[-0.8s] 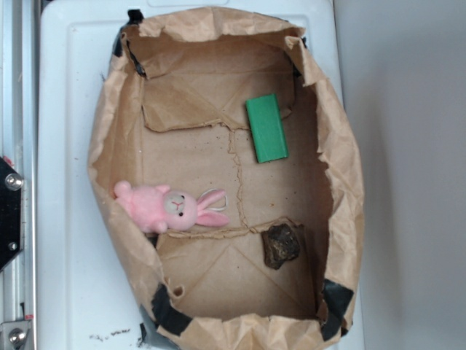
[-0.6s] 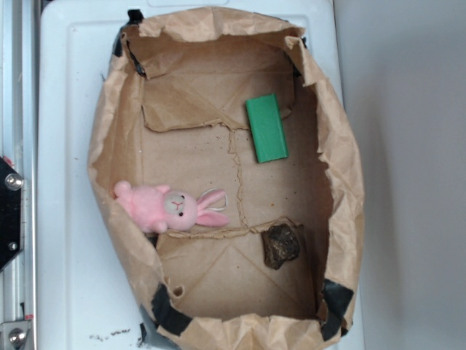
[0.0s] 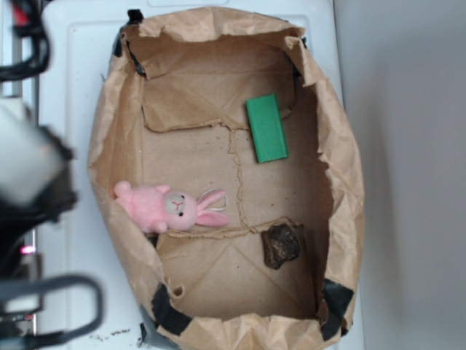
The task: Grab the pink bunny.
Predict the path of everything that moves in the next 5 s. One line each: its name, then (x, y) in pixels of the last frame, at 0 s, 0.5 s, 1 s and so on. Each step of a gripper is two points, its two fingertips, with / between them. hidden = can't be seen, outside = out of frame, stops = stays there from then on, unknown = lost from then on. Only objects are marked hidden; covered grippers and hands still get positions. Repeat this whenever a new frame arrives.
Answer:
pink plush bunny: (167, 209) (167, 209) (167, 209) (167, 209) (167, 209) (167, 209) hidden hidden hidden (189, 186) (215, 171)
black robot gripper: outside (156, 121)/(156, 197) (187, 122)/(187, 195) (219, 124)/(219, 194) (194, 169)/(187, 227) (189, 193)/(179, 243) (199, 198)/(191, 234) (206, 203)/(203, 224) (212, 204)/(210, 215) (229, 182)/(230, 193) (255, 155)/(258, 166)

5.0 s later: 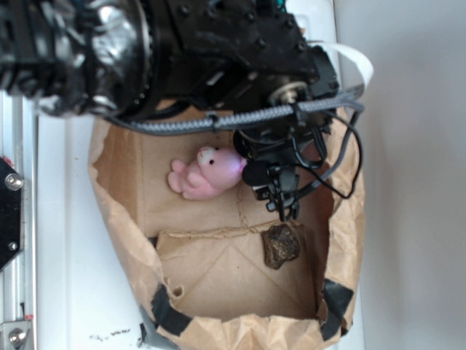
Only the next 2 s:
pink plush bunny: (215, 171) (215, 162) (206, 157) (184, 156) (170, 156)
black robot gripper: (255, 155)/(258, 166) (253, 141)/(257, 153) (242, 134)/(245, 147) (214, 135)/(218, 148) (198, 136)/(202, 149)

